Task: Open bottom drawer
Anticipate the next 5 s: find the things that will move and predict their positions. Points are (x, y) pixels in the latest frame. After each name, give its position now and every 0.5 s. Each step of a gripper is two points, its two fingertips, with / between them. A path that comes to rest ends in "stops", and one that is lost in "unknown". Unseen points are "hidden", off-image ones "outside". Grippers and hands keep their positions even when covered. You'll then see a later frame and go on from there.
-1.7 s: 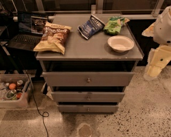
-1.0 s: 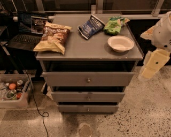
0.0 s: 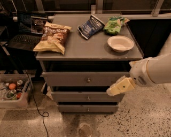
robot gripper with yellow fingers: (108, 92)/(130, 63) (103, 89)/(126, 63) (103, 85)/(121, 65) (106, 80)/(116, 69) (109, 75)/(110, 73) (109, 77)/(110, 75) (106, 86)/(107, 84) (103, 97)/(104, 95) (99, 105)/(100, 103) (99, 107)/(100, 106) (99, 113)/(100, 111)

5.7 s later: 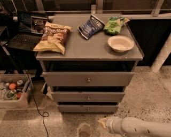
robot gripper with yellow fingers: (98, 121)/(99, 120) (99, 122)/(100, 121) (101, 123)/(102, 121) (104, 122)/(105, 121) (106, 116)/(107, 115) (103, 114)/(104, 112) (103, 112)/(104, 111) (103, 113)/(104, 111) (102, 114)/(103, 112) (101, 113)/(102, 111) (102, 110)/(103, 109)

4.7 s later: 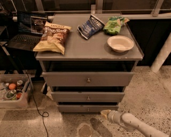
robot gripper with yellow fingers: (101, 112)/(102, 111) (103, 107)/(104, 106) (104, 105)/(105, 104) (104, 105)/(105, 104) (103, 104)/(105, 103) (103, 104)/(104, 103) (103, 104)/(104, 102) (102, 104)/(103, 102) (101, 104)/(103, 102) stops

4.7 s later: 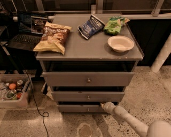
gray drawer with round knob: (88, 107) (88, 107) (88, 108) (88, 109) (87, 111) (87, 111) (87, 111) (87, 112) (87, 113) (87, 114) (87, 116)
robot gripper with yellow fingers: (100, 104)/(102, 102) (100, 104)/(101, 103) (100, 105)/(101, 104) (100, 106)/(101, 105) (101, 108)/(102, 107) (100, 109)/(101, 107) (99, 109)/(100, 108) (100, 110)/(101, 109) (101, 113)/(102, 111) (102, 116)/(103, 114) (103, 119)/(105, 117)

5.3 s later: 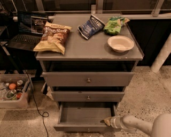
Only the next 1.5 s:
gray drawer with round knob: (87, 117) (87, 118) (87, 120) (87, 122)
robot gripper with yellow fingers: (104, 121)/(105, 119) (103, 122)/(104, 121) (103, 124)/(104, 123) (104, 127)/(105, 126)

